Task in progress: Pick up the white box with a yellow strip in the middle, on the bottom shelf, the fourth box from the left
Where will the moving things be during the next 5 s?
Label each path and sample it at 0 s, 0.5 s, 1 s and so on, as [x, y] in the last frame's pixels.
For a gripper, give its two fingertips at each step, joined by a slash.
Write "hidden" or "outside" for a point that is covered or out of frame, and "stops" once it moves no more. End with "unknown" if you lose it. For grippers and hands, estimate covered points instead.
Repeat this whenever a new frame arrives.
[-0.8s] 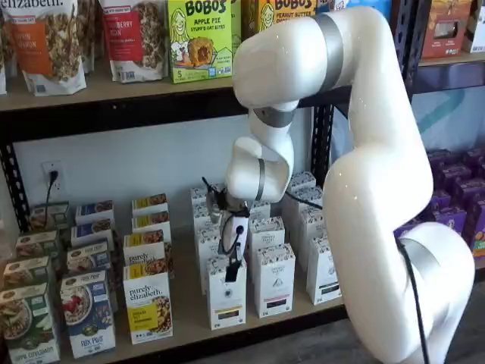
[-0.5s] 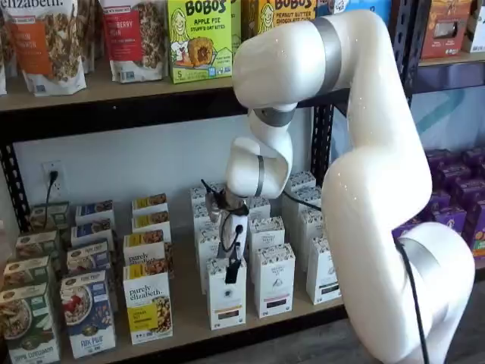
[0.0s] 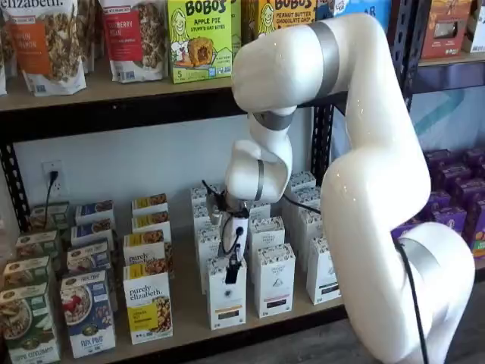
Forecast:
gripper: [231, 280]/[224, 257] [230, 279]/[223, 254] [229, 277]/[222, 252] [228, 277]/[222, 252] [228, 277]/[222, 253] [229, 279]/[223, 256] [231, 281]/[225, 259] [233, 284]/[226, 261] [232, 285]/[225, 263] [229, 285]/[224, 267] [228, 284]/[224, 270]

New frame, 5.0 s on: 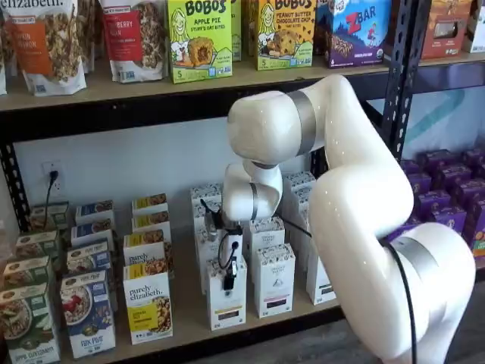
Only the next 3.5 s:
white box with yellow strip: [227, 293] [228, 296] [229, 298] [231, 303] [234, 303] [237, 300] [240, 295] [244, 287]
gripper: [228, 284]/[224, 270] [229, 283]/[225, 270] [231, 288]/[227, 274] [233, 294]/[229, 280] [236, 293]/[232, 278] [240, 290]/[235, 274] [243, 283]/[238, 267] [248, 272]/[243, 256]

